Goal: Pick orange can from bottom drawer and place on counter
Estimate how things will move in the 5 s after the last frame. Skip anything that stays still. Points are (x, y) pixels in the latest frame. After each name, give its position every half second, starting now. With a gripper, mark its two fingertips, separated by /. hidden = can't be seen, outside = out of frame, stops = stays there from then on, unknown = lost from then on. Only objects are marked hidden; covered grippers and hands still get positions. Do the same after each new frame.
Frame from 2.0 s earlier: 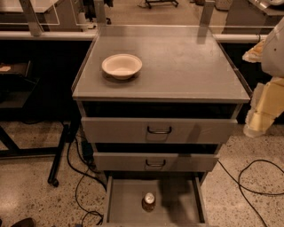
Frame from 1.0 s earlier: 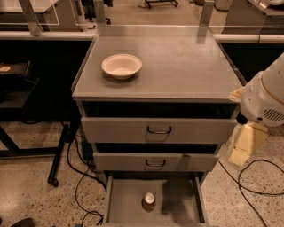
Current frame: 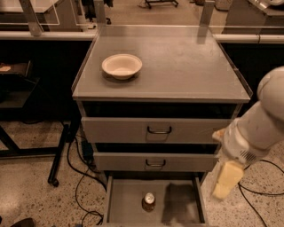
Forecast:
robot gripper: (217, 197)/(213, 136) (212, 209)/(208, 153) (210, 214)/(206, 158) (197, 224)/(193, 171) (191, 225)/(186, 181) (191, 225)/(188, 183) (193, 225)/(194, 186) (188, 225)/(191, 188) (184, 225)/(187, 191) (180, 225)/(183, 192) (176, 222)/(180, 190)

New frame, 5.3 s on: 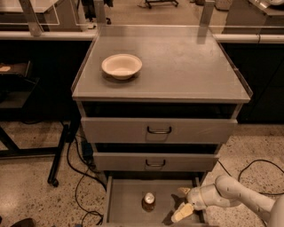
robot gripper: (173, 219)/(178, 189) (169, 218)/(175, 190) (164, 217)/(172, 190) (160, 216)/(168, 190) (155, 214)/(164, 188) (150, 212)/(160, 188) (146, 212)/(157, 188) (145, 212)/(156, 191) (143, 210)/(153, 194) (144, 208)/(152, 194) (144, 206)/(151, 194)

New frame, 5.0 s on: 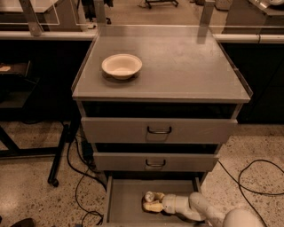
orange can: (149, 201) (153, 199) (162, 195) (174, 192) (186, 190) (189, 184) (199, 177) (204, 172) (209, 166) (220, 157) (231, 148)
robot gripper: (144, 206)/(151, 194) (148, 202)/(156, 192) (157, 198)/(165, 188) (169, 195)/(177, 185) (181, 192)/(189, 183) (183, 186)/(192, 177) (192, 179)/(201, 169) (196, 174)/(207, 164) (201, 168)/(212, 158) (211, 159)/(223, 148) (221, 150)/(233, 138)

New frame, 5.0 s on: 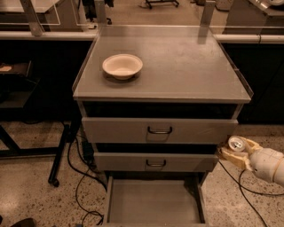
orange can: (231, 148) (236, 131) (237, 125) (247, 110) (251, 105) (264, 86) (270, 78) (254, 70) (231, 62) (230, 61) (225, 61)
robot gripper: (221, 150)/(233, 138) (226, 134)/(239, 120) (228, 129)/(241, 114) (237, 115)/(252, 99) (240, 110)/(256, 94) (254, 92)/(271, 75) (260, 84)/(278, 67) (244, 76)/(260, 58) (223, 67)/(238, 49) (222, 67)/(237, 49) (218, 66)/(232, 49)

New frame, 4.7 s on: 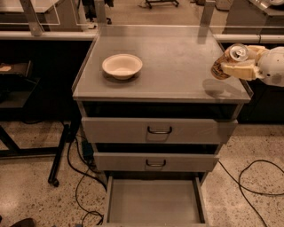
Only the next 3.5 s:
orange can: (229, 61) (223, 62) (217, 62) (212, 66) (211, 69) (211, 69) (211, 69) (210, 73)
robot gripper: (221, 67)/(237, 49) (216, 66)/(230, 48) (211, 66)/(224, 48) (207, 68)/(218, 51) (207, 71)/(217, 54) (207, 72)/(218, 55) (207, 72)/(217, 55) (207, 78)/(217, 57)

